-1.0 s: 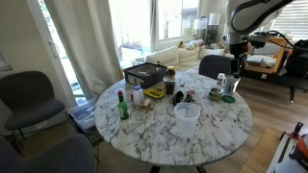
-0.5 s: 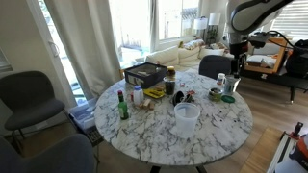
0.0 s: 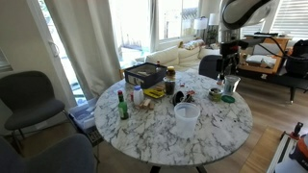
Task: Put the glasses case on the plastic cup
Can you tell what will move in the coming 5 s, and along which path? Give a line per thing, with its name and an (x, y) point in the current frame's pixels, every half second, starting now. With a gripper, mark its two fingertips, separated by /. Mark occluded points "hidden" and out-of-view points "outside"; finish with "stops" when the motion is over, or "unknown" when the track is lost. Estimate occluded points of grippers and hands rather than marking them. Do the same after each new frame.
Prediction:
black glasses case: (183, 99) (183, 99) (183, 99) (183, 99) (183, 99) (181, 99) (179, 96) (183, 87) (193, 80) (197, 81) (192, 80)
gripper: (233, 74)/(223, 79) (209, 79)/(195, 80) (202, 83)/(187, 82) (195, 91)/(182, 87) (196, 95)/(182, 91) (190, 100)/(180, 95) (185, 102)/(182, 100) (189, 91)/(187, 91) (204, 82)/(202, 81) (205, 83)/(204, 83) (200, 80)/(198, 80)

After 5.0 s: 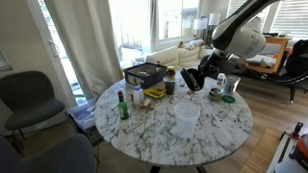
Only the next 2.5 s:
black glasses case: (192, 80) (185, 79) (179, 90) (177, 97) (181, 104) (181, 105)
gripper: (200, 80)/(198, 80) (191, 80)/(190, 79) (184, 89)/(183, 90) (182, 94)/(181, 94) (183, 98)/(182, 100) (186, 92)/(186, 96)

